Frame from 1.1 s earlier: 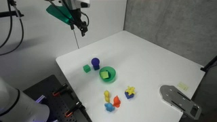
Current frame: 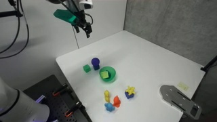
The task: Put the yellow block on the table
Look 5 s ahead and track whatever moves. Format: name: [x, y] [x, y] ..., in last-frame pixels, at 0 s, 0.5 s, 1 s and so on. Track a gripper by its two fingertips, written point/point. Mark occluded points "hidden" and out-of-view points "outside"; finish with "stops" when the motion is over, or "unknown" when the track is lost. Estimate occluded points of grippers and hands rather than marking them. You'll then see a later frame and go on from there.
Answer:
yellow-green block: [105, 75] [105, 75] [105, 75] [105, 75] [105, 75] [104, 75] [105, 76] [106, 74] [110, 69] [117, 67] [126, 71]
gripper: [88, 38]/[79, 33] [97, 45]/[89, 41] [102, 57]/[95, 52] [104, 67]/[99, 61] [105, 74]/[101, 68] [107, 77]/[102, 71] [106, 76]/[104, 73] [106, 73]/[106, 72] [108, 67]/[108, 66] [120, 62]/[120, 61] [125, 58]/[121, 55]

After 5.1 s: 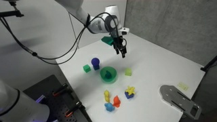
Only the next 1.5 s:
gripper: [124, 58]/[118, 54] [117, 55]/[110, 52] [110, 55]/[104, 50] [103, 49]/[96, 44]

